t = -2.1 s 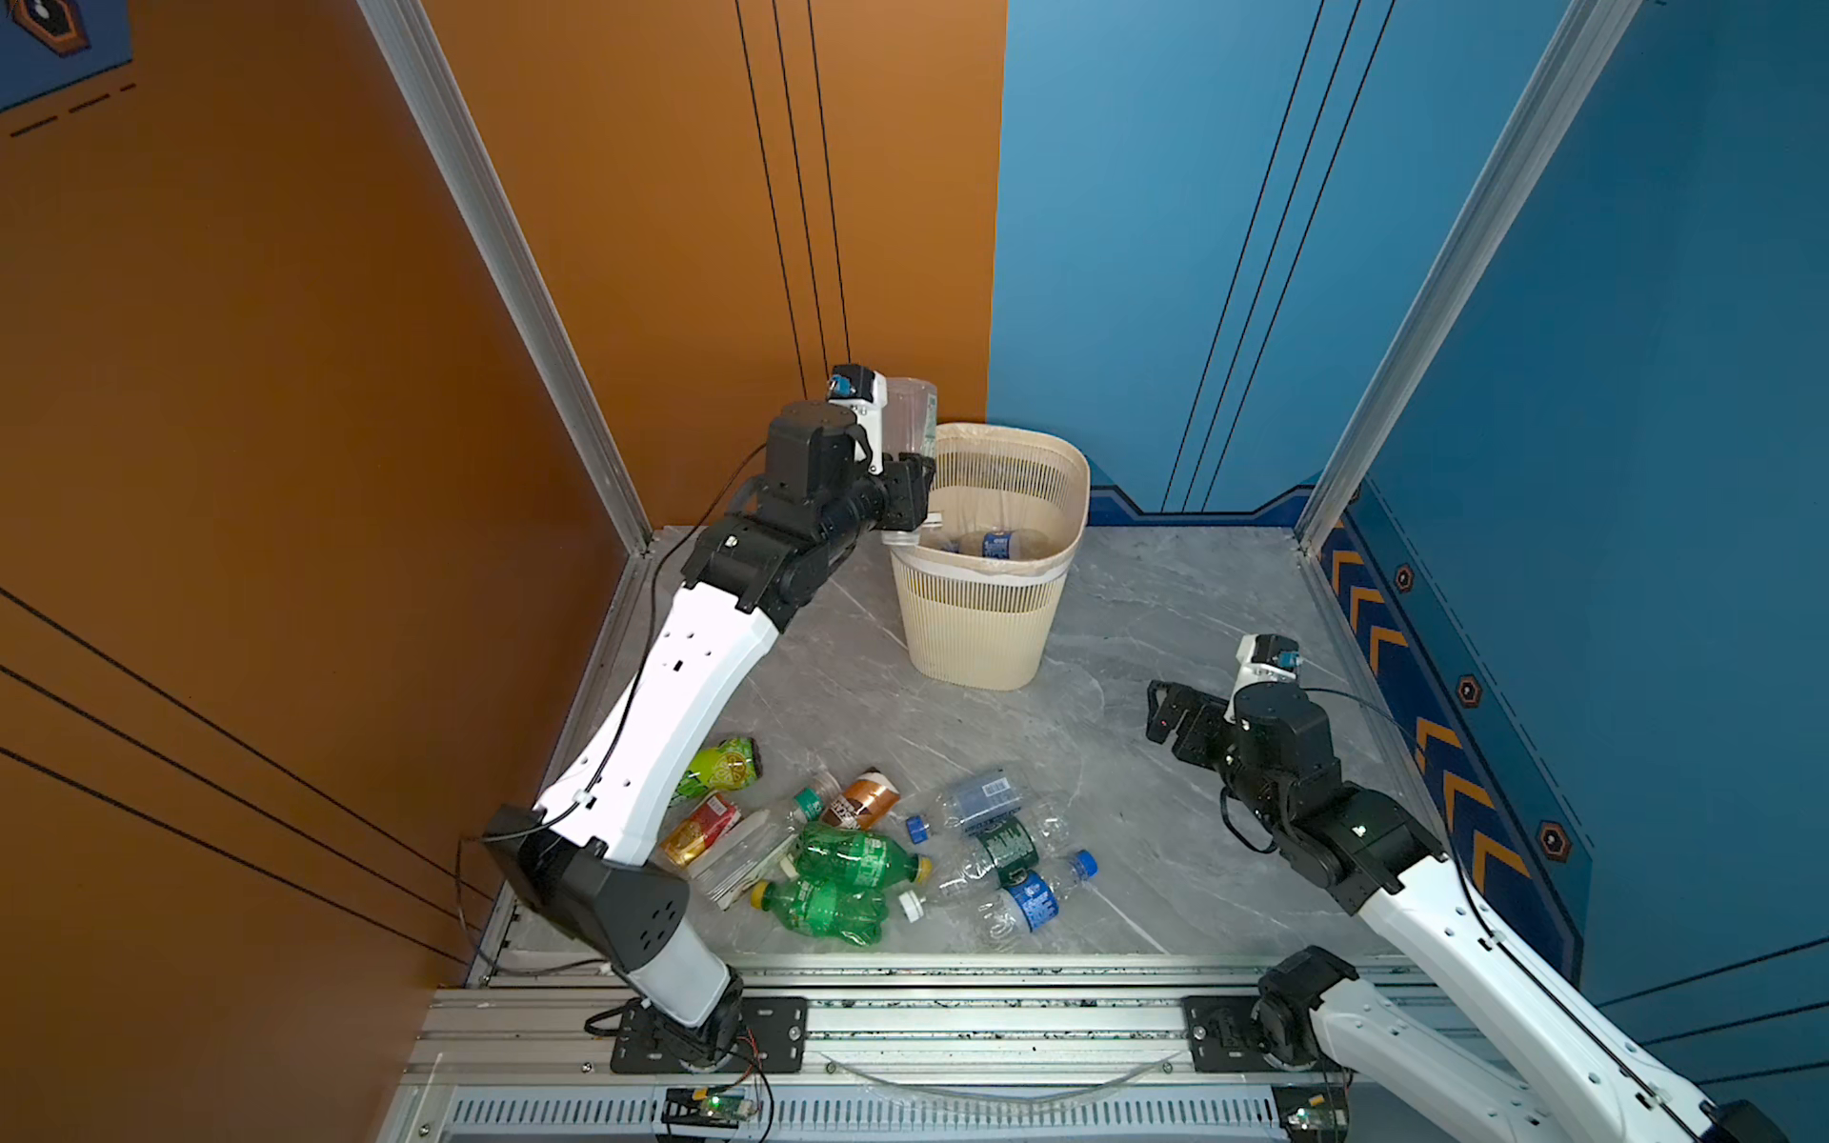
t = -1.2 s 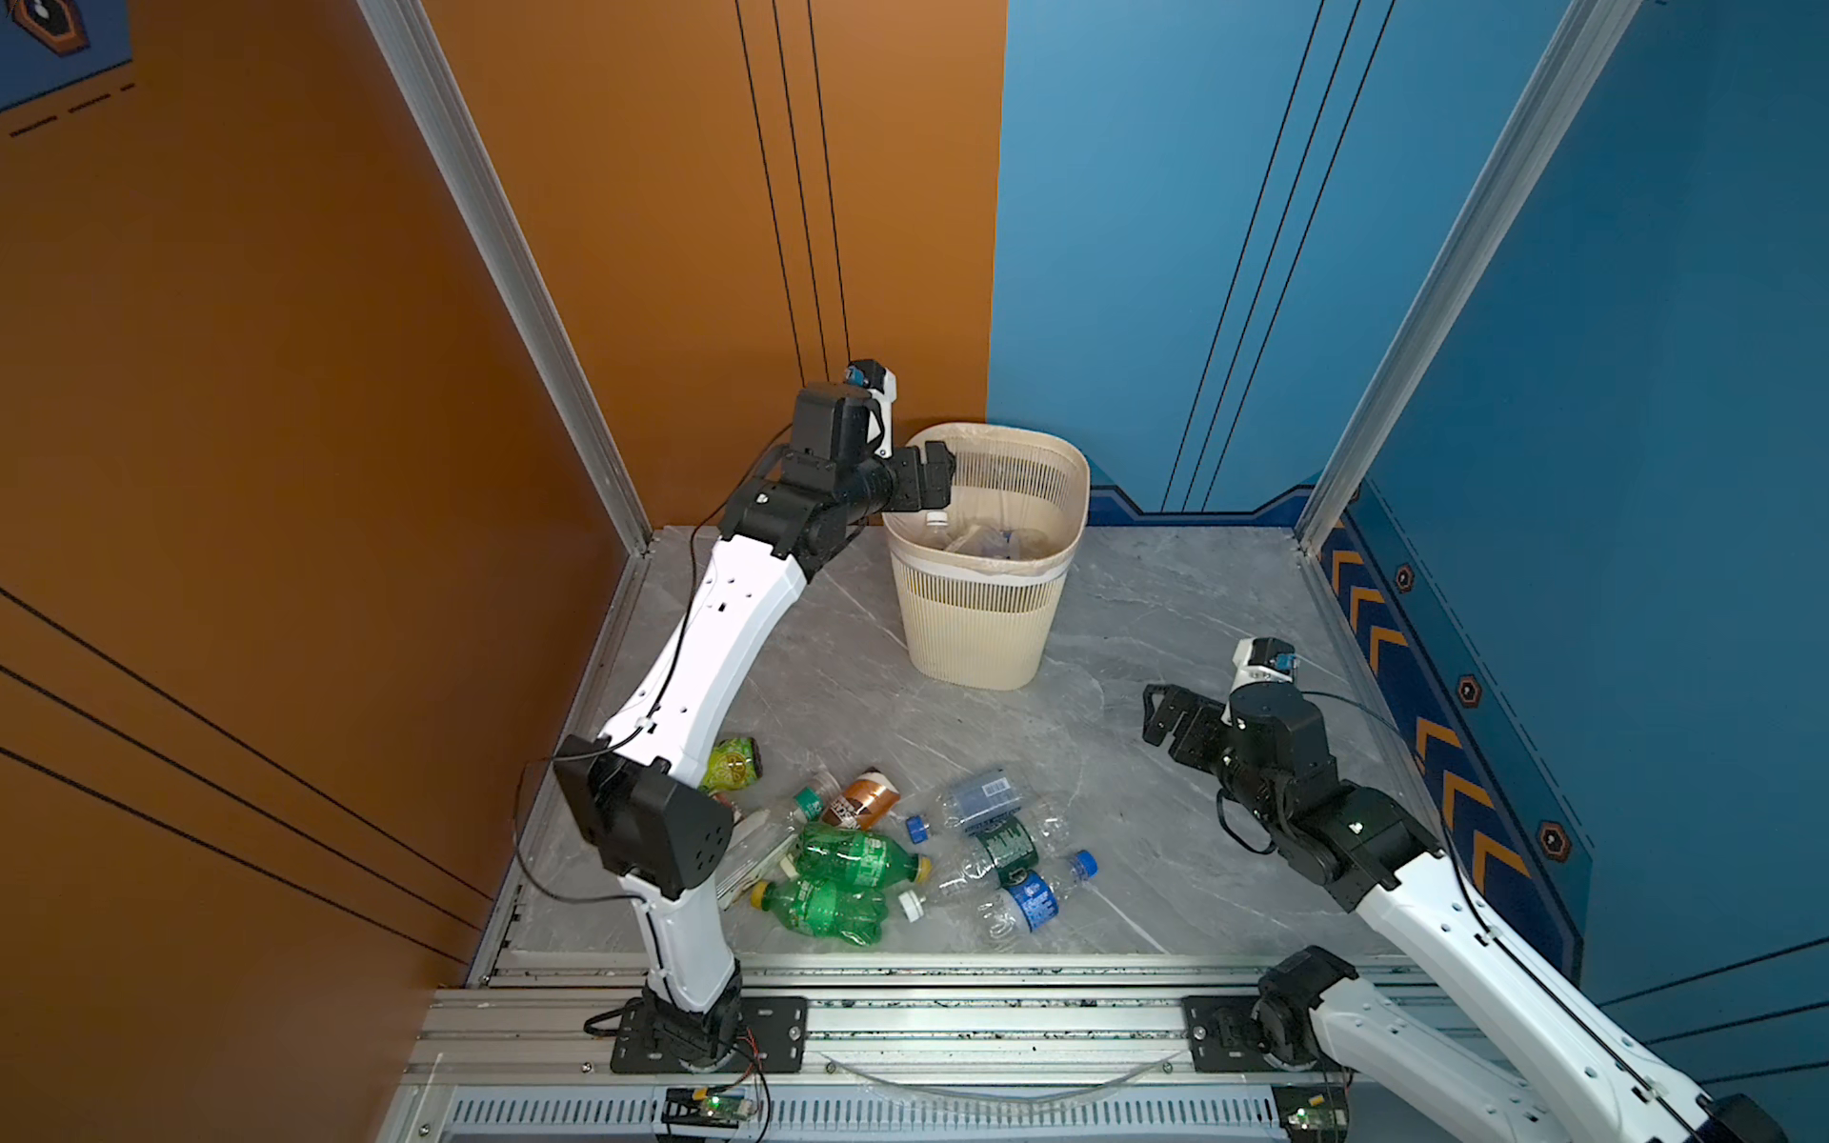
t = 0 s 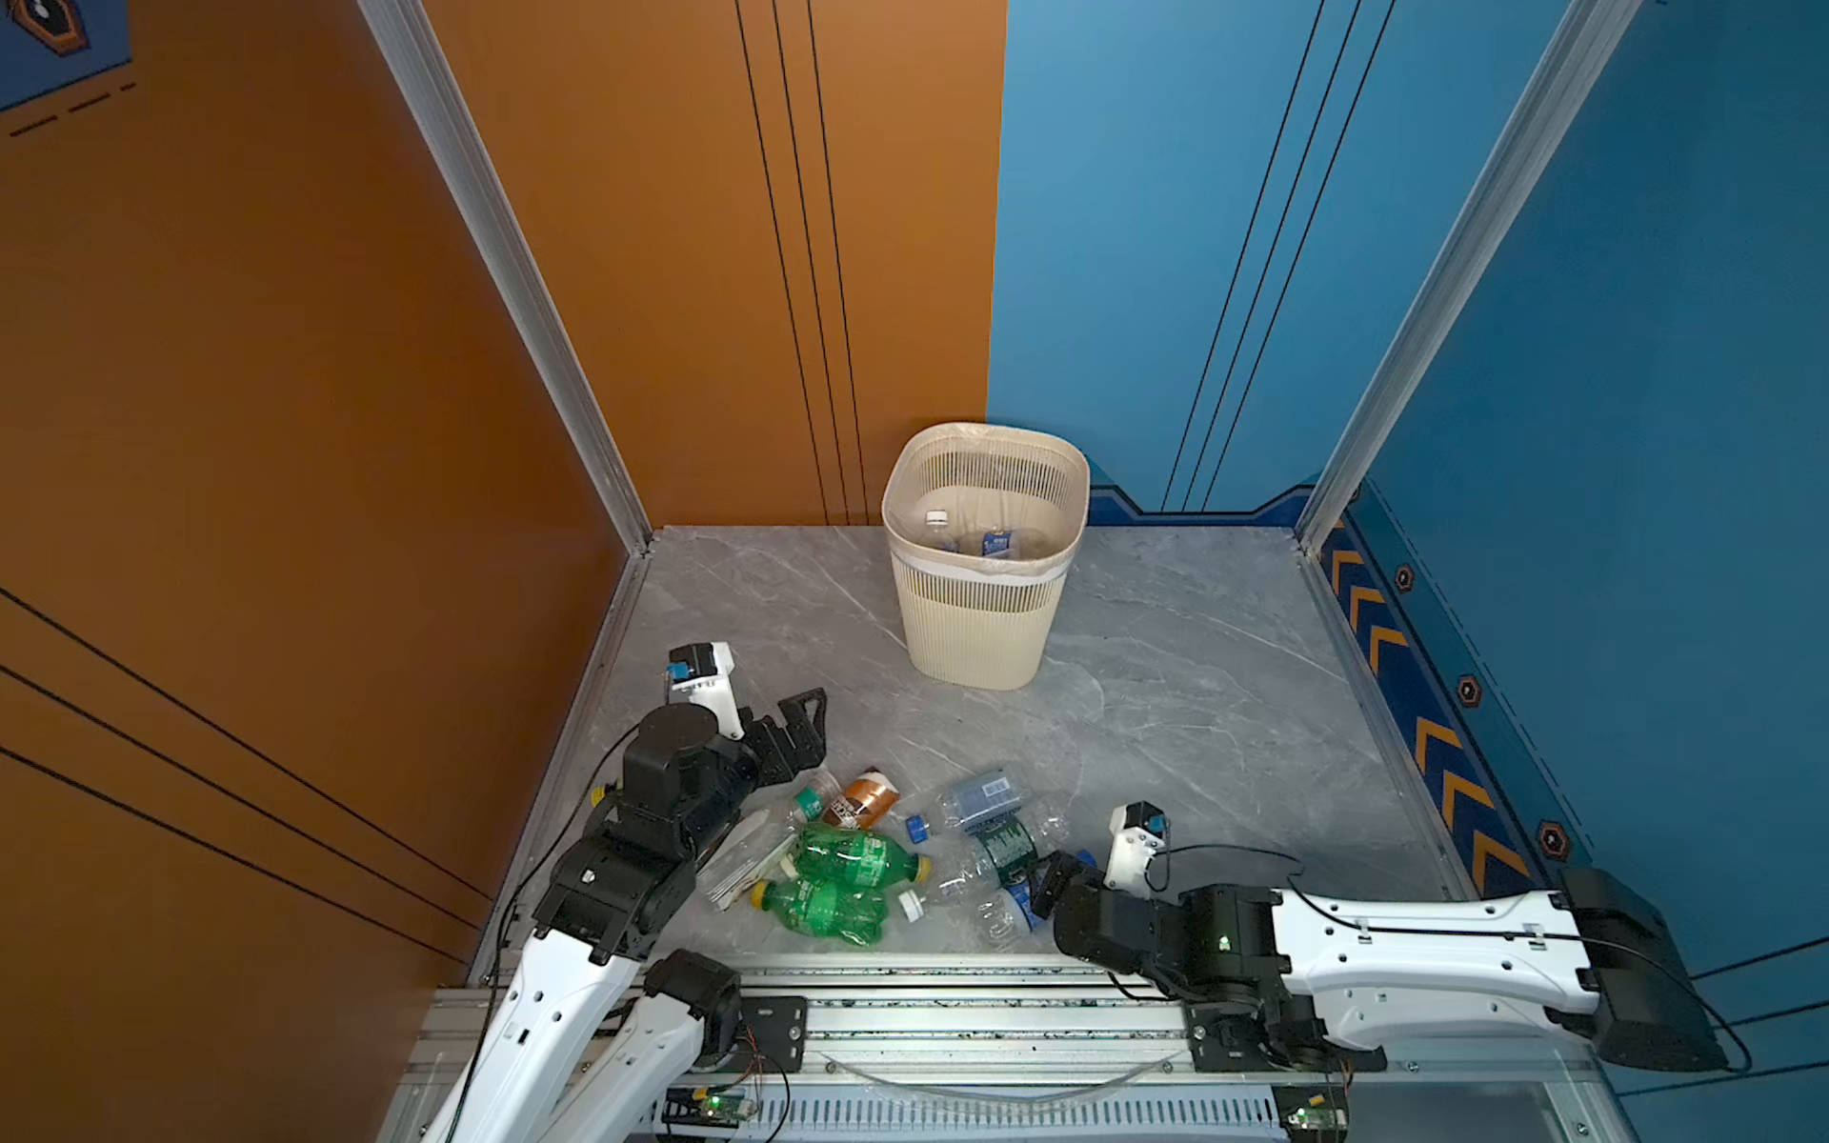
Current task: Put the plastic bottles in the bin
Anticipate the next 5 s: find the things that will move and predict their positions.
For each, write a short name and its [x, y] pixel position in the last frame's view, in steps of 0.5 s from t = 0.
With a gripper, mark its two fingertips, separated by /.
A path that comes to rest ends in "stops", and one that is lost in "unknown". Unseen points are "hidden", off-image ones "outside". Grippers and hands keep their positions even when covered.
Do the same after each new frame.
water bottle with bright blue label: [1032, 900] [1032, 900] [1026, 894] [1067, 797] [1107, 699] [1108, 575] [1064, 485] [1040, 519] [1023, 551] stops
robot's left gripper: [754, 712]/[823, 695] [752, 725]/[822, 710] [745, 734]/[815, 717] [745, 742]/[813, 722] [745, 748]/[813, 727] [743, 760]/[809, 734] [742, 766]/[807, 740] [741, 771]/[807, 744] [756, 775]/[820, 750] [827, 805]/[891, 805] [926, 840]/[995, 871]
robot's right gripper: [1031, 869]/[1092, 901] [1023, 871]/[1076, 907] [1024, 860]/[1064, 893] [1032, 838]/[1064, 866] [1087, 747]/[1121, 771] [1112, 516]/[1153, 531] [1049, 438]/[1088, 446] [1030, 446]/[1099, 455] [1124, 597]/[1197, 605] [1134, 642]/[1207, 659] [1142, 645]/[1214, 665]

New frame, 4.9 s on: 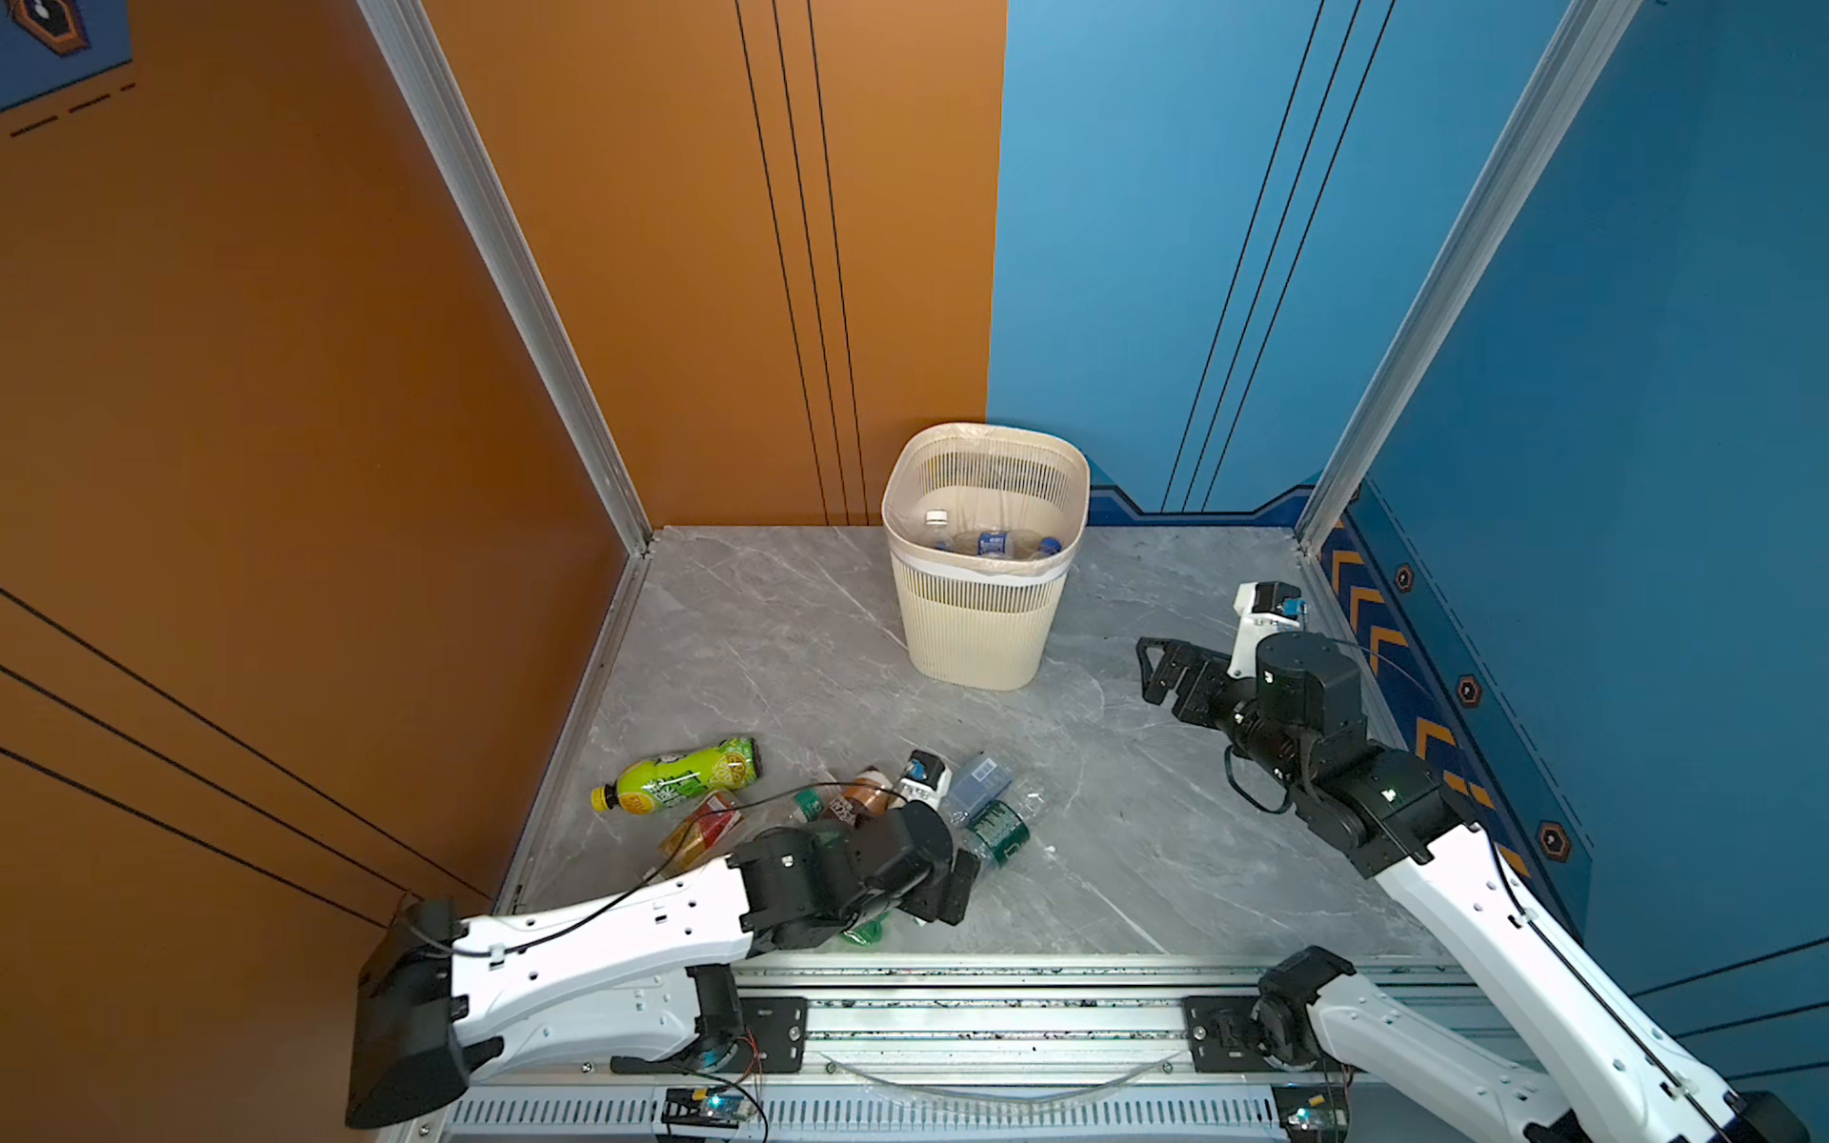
clear bottle with dark green label: [986, 843] [986, 843] [986, 843] [1005, 857] [1016, 849] [1009, 752] [991, 600] [972, 448] [1003, 489] [997, 540] [997, 540]
robot's left gripper: [908, 839]/[977, 867] [947, 837]/[1016, 869] [958, 834]/[1024, 865] [984, 841]/[1038, 866] [1009, 835]/[1048, 851] [1004, 715]/[1045, 729] [930, 538]/[975, 545] [945, 400]/[993, 420] [948, 432]/[1015, 468] [882, 471]/[962, 493] [789, 704]/[860, 695]
robot's right gripper: [1141, 644]/[1213, 663] [1157, 642]/[1228, 666] [1169, 646]/[1239, 671] [1176, 652]/[1245, 680] [1185, 657]/[1251, 686] [1188, 658]/[1253, 689] [1188, 658]/[1253, 690] [1198, 656]/[1262, 689] [1199, 656]/[1262, 689] [1192, 661]/[1252, 696] [1114, 701]/[1176, 731]

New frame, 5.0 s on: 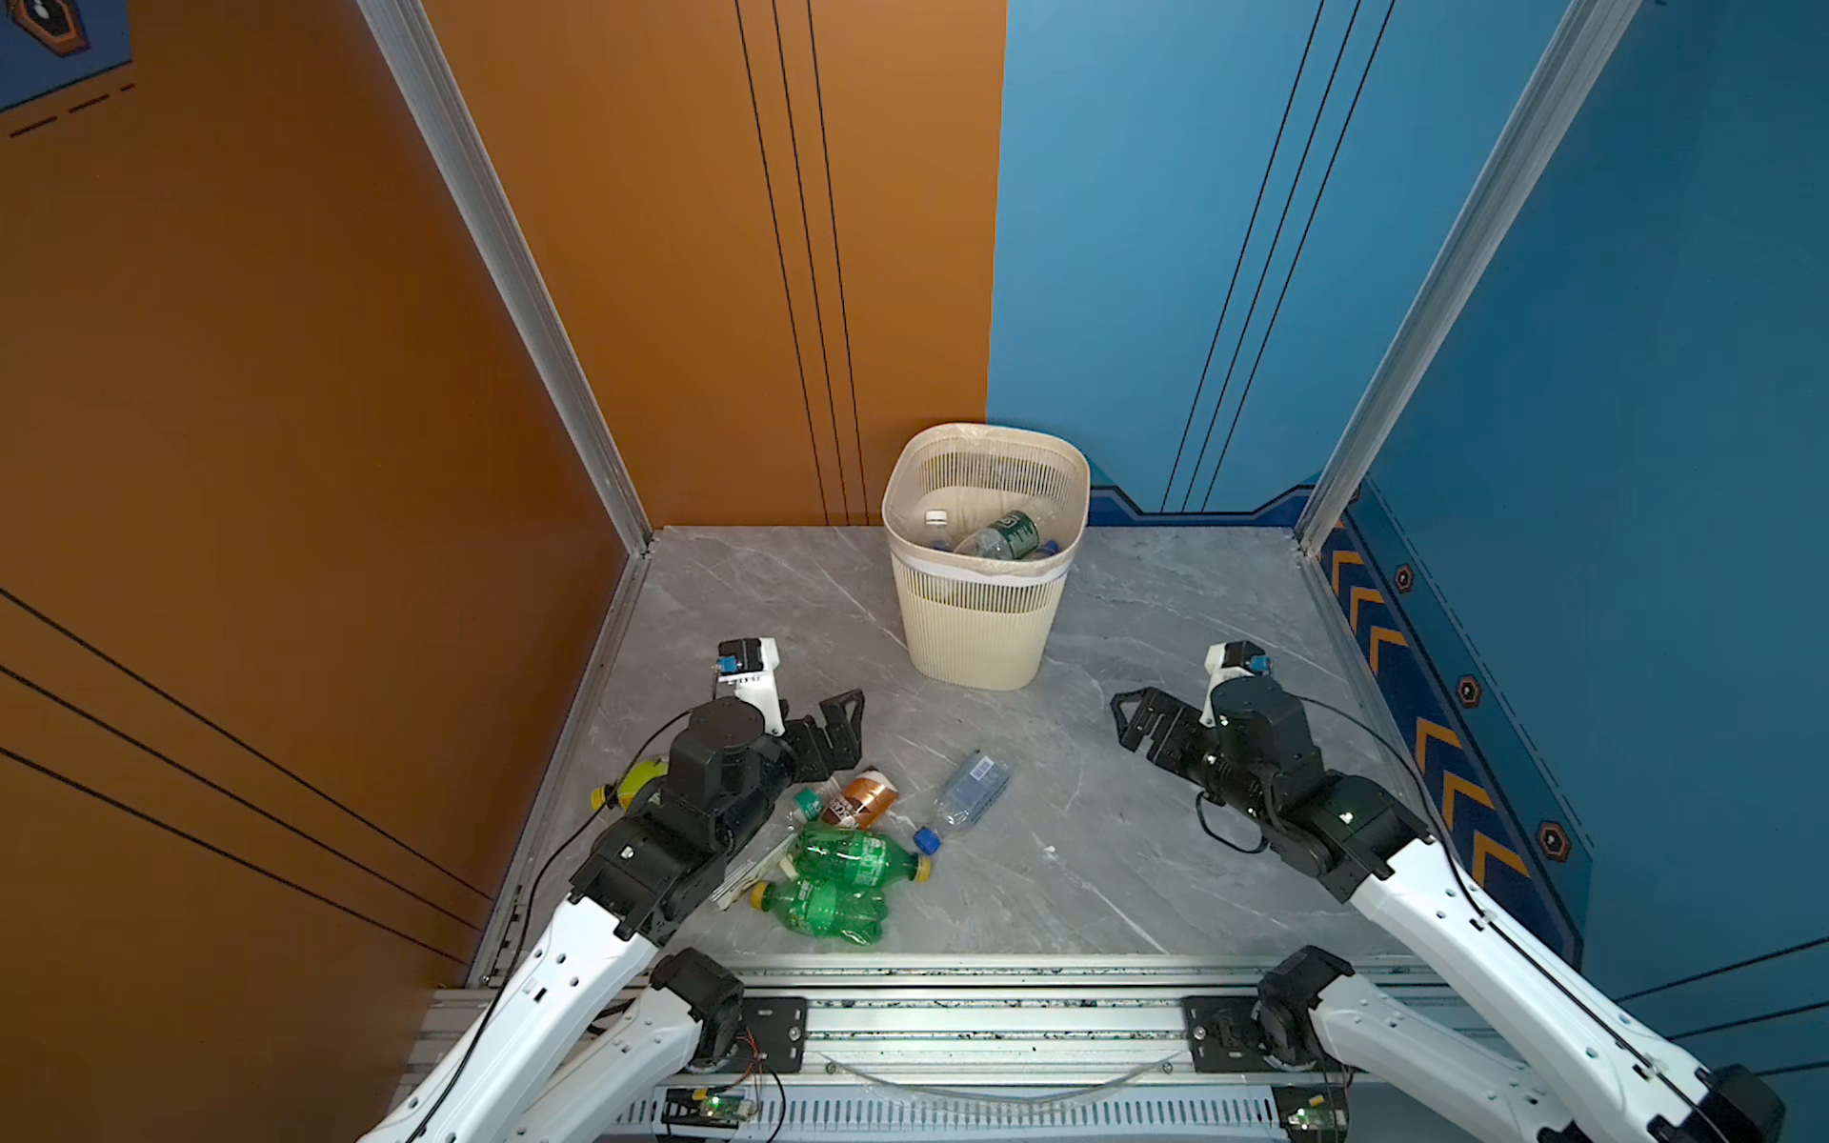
pale blue bottle with blue cap: [966, 794] [966, 794] [966, 794] [964, 797] [968, 773] [989, 706] [1058, 548] [1063, 459] [1048, 470] [1043, 534] [1043, 534]
robot's left gripper: [789, 704]/[860, 695] [761, 750]/[830, 734] [739, 776]/[810, 757] [733, 782]/[803, 761] [728, 782]/[797, 759] [731, 788]/[799, 764] [738, 796]/[804, 768] [743, 803]/[807, 773] [745, 807]/[808, 776] [746, 809]/[808, 777] [758, 832]/[816, 796]
robot's right gripper: [1114, 701]/[1176, 731] [1002, 782]/[1073, 802] [953, 776]/[1020, 805] [943, 773]/[1004, 807] [948, 769]/[984, 792] [975, 680]/[1014, 692] [1052, 500]/[1099, 506] [1036, 440]/[1080, 444] [1017, 441]/[1071, 448] [1076, 486]/[1152, 497] [1121, 633]/[1192, 655]

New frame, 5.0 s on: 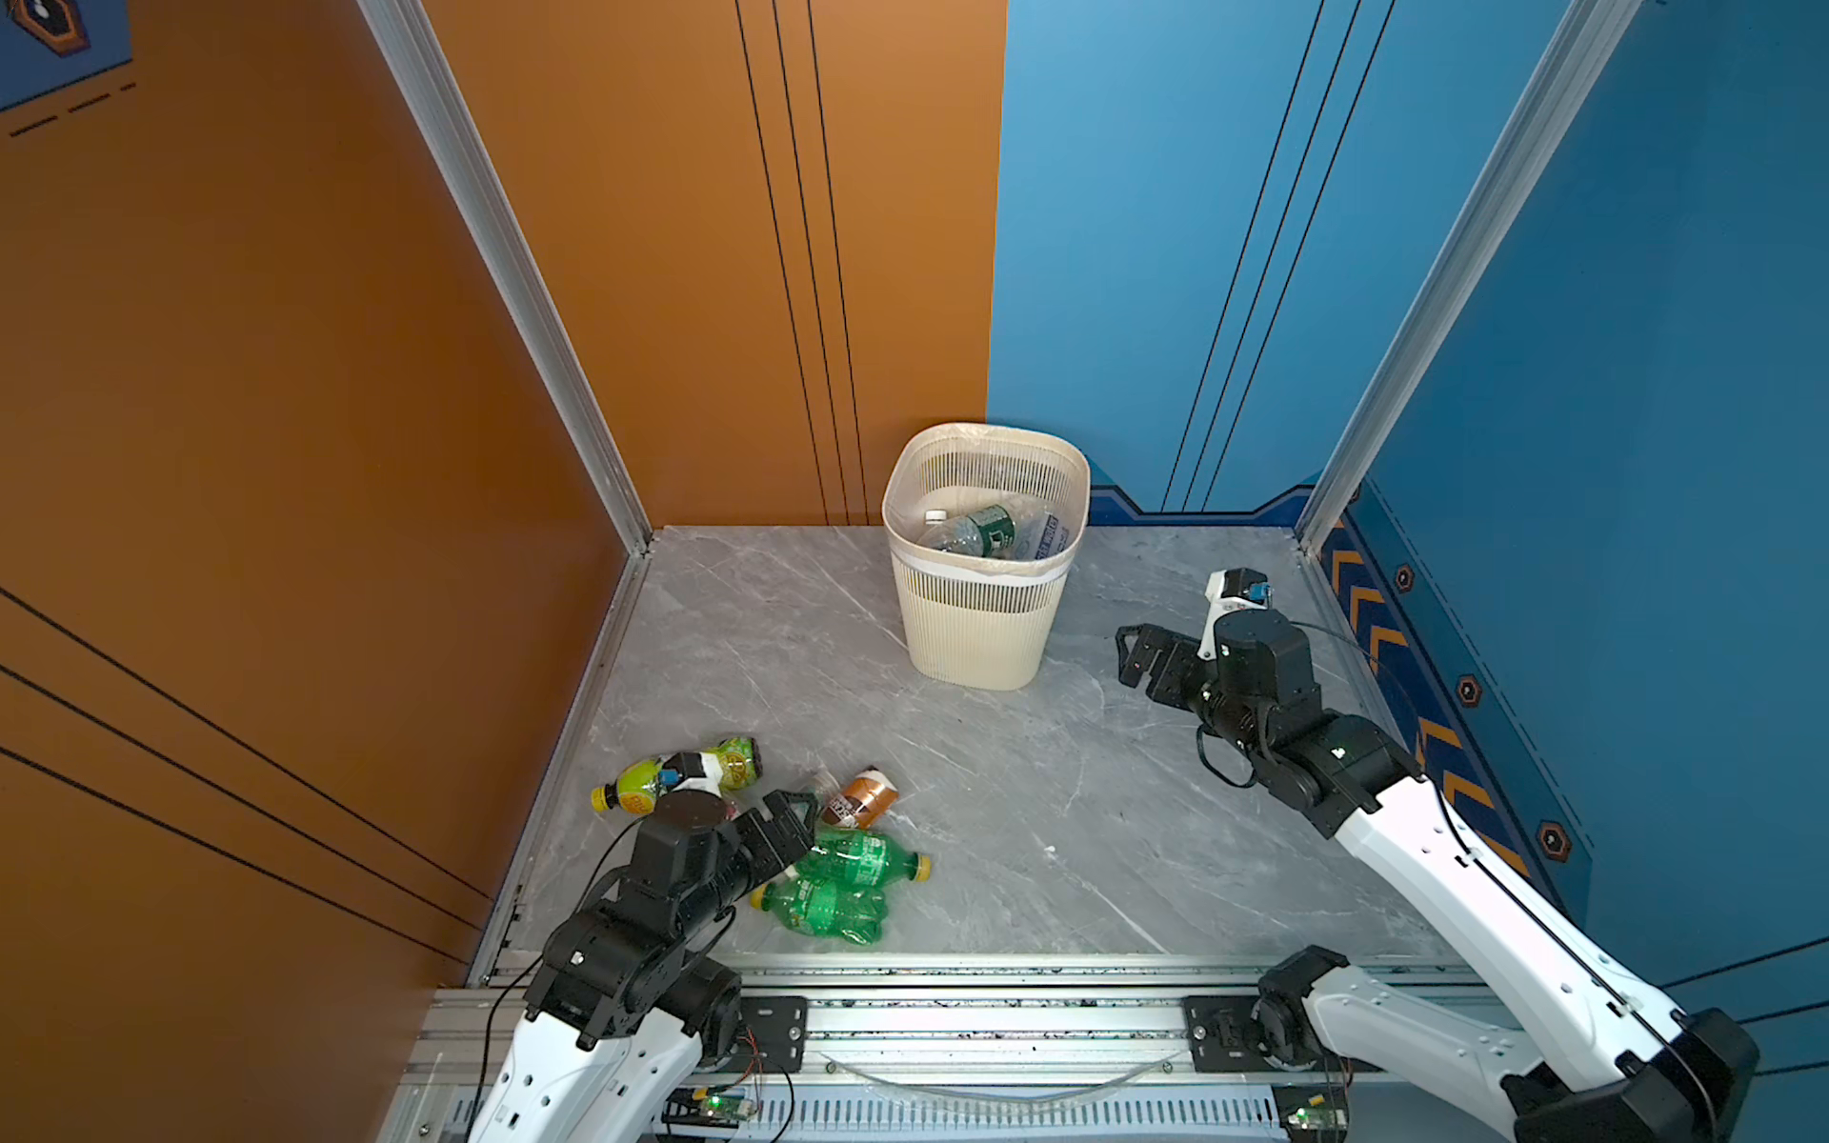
green soda bottle: [820, 906] [820, 906] [820, 906] [820, 906] [826, 894] [831, 885] [829, 889] [826, 889] [852, 829] [929, 630] [963, 474]
robot's left gripper: [758, 839]/[814, 801] [760, 907]/[805, 863] [780, 929]/[826, 889] [794, 955]/[847, 920] [805, 935]/[854, 895] [815, 921]/[861, 876] [820, 919]/[863, 876] [829, 905]/[860, 872] [868, 836]/[902, 811] [905, 617]/[947, 601] [955, 468]/[994, 453]
robot's right gripper: [1121, 633]/[1191, 655] [1124, 629]/[1195, 652] [1133, 619]/[1202, 644] [1139, 613]/[1206, 641] [1144, 615]/[1211, 644] [1143, 617]/[1209, 645] [1145, 621]/[1211, 649] [1148, 622]/[1213, 651] [1151, 624]/[1216, 654] [1161, 623]/[1225, 655] [1172, 629]/[1235, 662]

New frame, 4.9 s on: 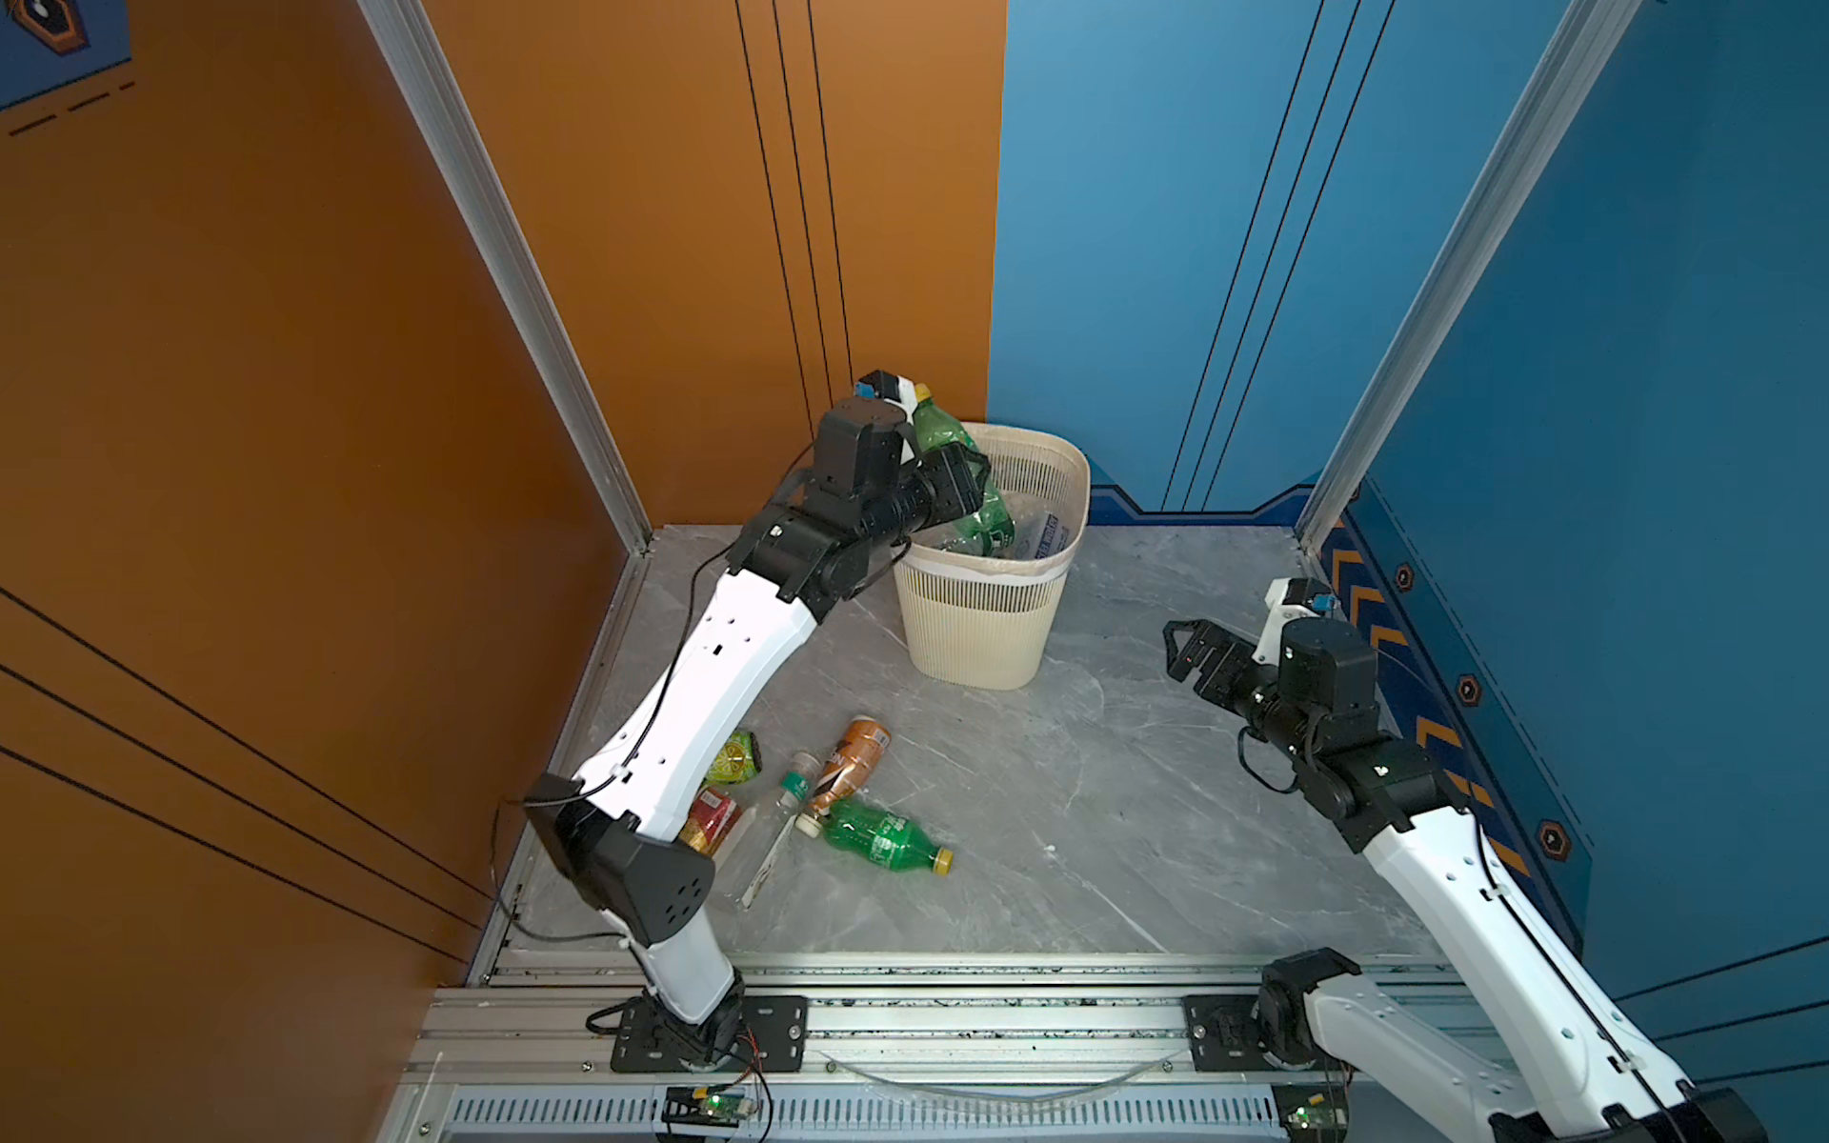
green soda bottle: [960, 474] [969, 471] [994, 540] stops
green soda bottle: [880, 837] [880, 837] [880, 837] [880, 837] [880, 837] [880, 837] [880, 837] [877, 844] [890, 828] [958, 706] [1039, 521]
robot's left gripper: [944, 477]/[985, 462] [953, 477]/[999, 459] [898, 492]/[966, 469] [770, 718]/[838, 697] [746, 748]/[814, 722] [730, 764]/[796, 733] [715, 771]/[782, 736] [711, 783]/[776, 746] stops
robot's right gripper: [1169, 628]/[1232, 660] [1177, 629]/[1239, 662] [1177, 629]/[1238, 663] [1123, 651]/[1185, 673] [985, 759]/[1047, 735] [888, 861]/[940, 803] [859, 870]/[903, 814] [862, 880]/[895, 835] [871, 863]/[901, 824] [922, 768]/[962, 735] [1045, 478]/[1095, 480]

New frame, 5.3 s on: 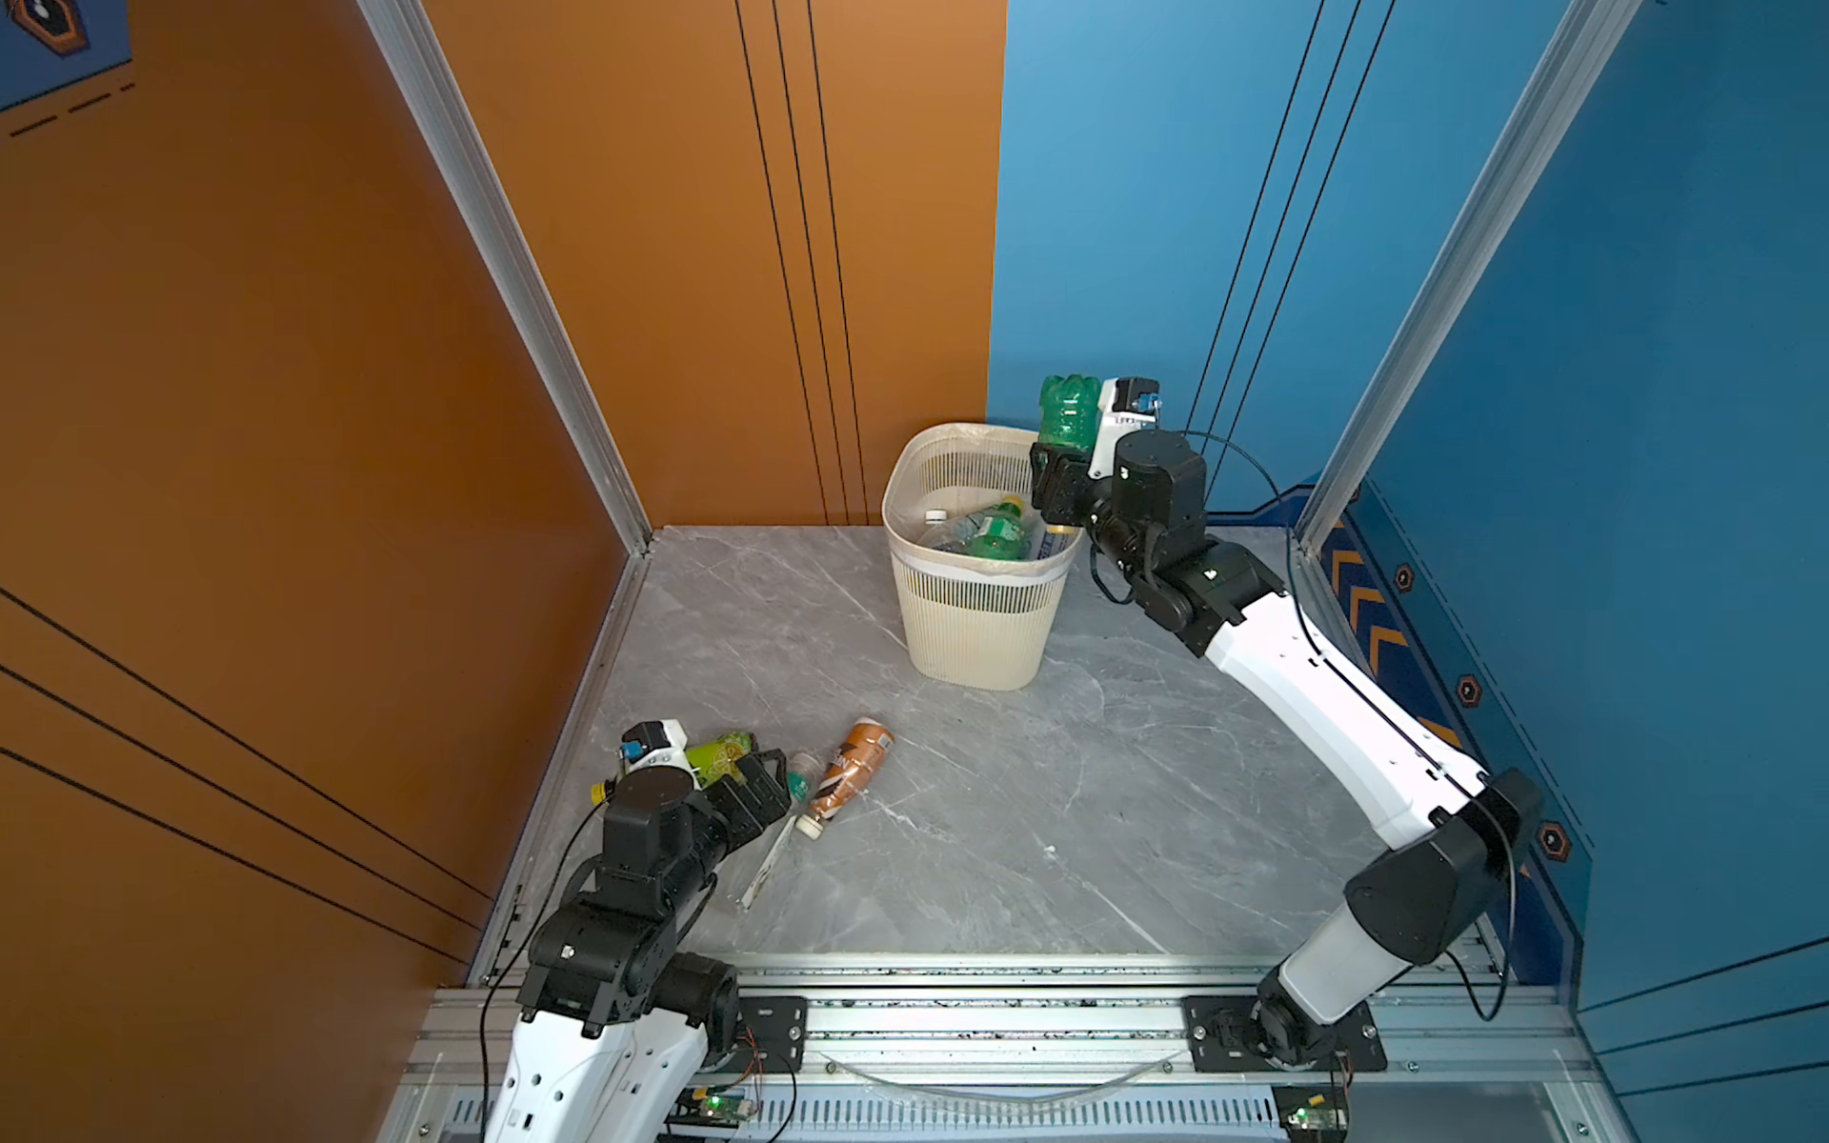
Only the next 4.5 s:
green soda bottle: [1063, 449] [1053, 461] [1049, 511] stops
clear bottle with teal neck band: [760, 834] [760, 834] [760, 834] [760, 834] [760, 834] [760, 834] [760, 834] [773, 837] [781, 833] [788, 729]
robot's left gripper: [721, 796]/[782, 756] [719, 804]/[781, 764] [719, 809]/[782, 770] [721, 820]/[786, 781] [731, 826]/[804, 805] [716, 834]/[794, 821] [717, 841]/[793, 825] [742, 839]/[805, 818] [758, 842]/[801, 824] [771, 753]/[811, 737]
robot's right gripper: [1036, 448]/[1083, 454] [1032, 447]/[1078, 454] [1051, 435]/[1128, 449] [1132, 629]/[1204, 650] [1142, 630]/[1210, 656] stops

